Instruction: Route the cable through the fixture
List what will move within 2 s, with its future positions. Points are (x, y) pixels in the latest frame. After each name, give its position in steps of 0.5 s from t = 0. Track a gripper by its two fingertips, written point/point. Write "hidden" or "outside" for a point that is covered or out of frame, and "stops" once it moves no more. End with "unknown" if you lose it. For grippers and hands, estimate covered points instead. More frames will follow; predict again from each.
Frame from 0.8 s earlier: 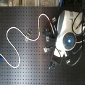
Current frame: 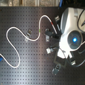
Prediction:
robot's right gripper: (64, 45)/(64, 44) (69, 42)/(70, 41) (69, 41)/(70, 40) (66, 42)/(66, 41) (65, 42)/(65, 41)

